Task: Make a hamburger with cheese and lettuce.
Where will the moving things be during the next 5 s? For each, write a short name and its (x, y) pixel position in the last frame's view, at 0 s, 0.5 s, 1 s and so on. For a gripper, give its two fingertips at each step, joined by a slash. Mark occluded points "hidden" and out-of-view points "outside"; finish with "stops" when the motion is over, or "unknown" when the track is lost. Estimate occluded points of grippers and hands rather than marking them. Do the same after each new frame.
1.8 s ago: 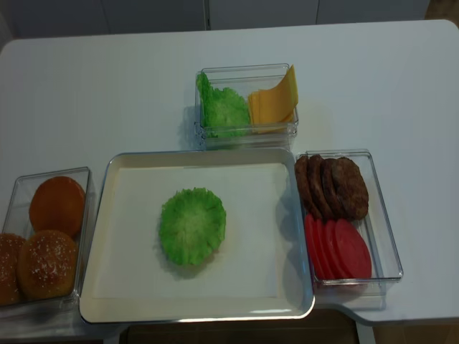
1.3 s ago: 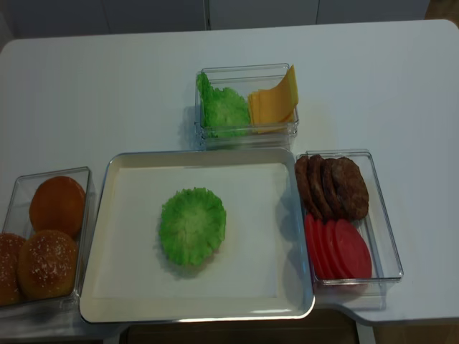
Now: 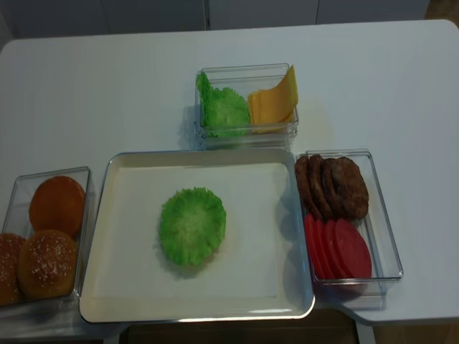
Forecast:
black robot gripper: outside outside (398, 211)/(434, 208) (333, 225)/(365, 217) (299, 240)/(333, 230) (296, 247)/(327, 238) (296, 246)/(325, 237) (298, 246)/(324, 237) (306, 241)/(317, 236) (308, 238)/(316, 235) (309, 234)/(317, 231)

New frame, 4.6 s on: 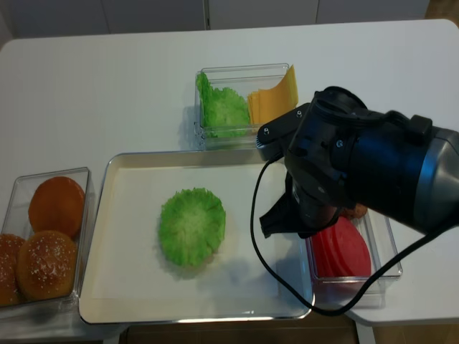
red tomato slice: (317, 244) (317, 242) (313, 215) (297, 189) (257, 183) (213, 191) (203, 192) (199, 200) (198, 203) (197, 206) (195, 210)
black robot gripper: (308, 238)/(316, 234) (309, 234)/(318, 231) (308, 201)/(316, 198) (290, 174)/(299, 171) (247, 174)/(255, 170) (201, 187)/(209, 181) (191, 189)/(199, 183) (186, 199)/(194, 192) (184, 204)/(193, 196) (181, 210)/(190, 200) (176, 219)/(191, 201)

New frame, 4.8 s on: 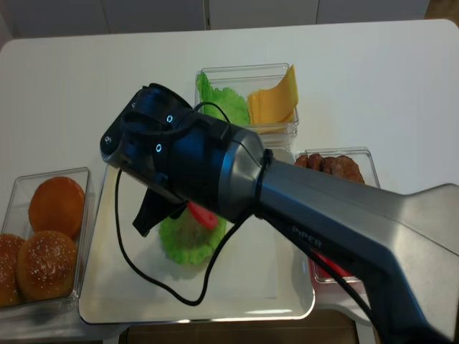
red tomato slice: (196, 209) (194, 213) (192, 218) (190, 223) stops
black robot gripper: (179, 214)/(189, 202) (172, 226)/(194, 198) (176, 222)/(201, 197) (181, 219)/(207, 195) (233, 163)/(262, 146) (298, 154)/(325, 143) (363, 187)/(386, 178) (428, 220)/(447, 214) outside outside outside

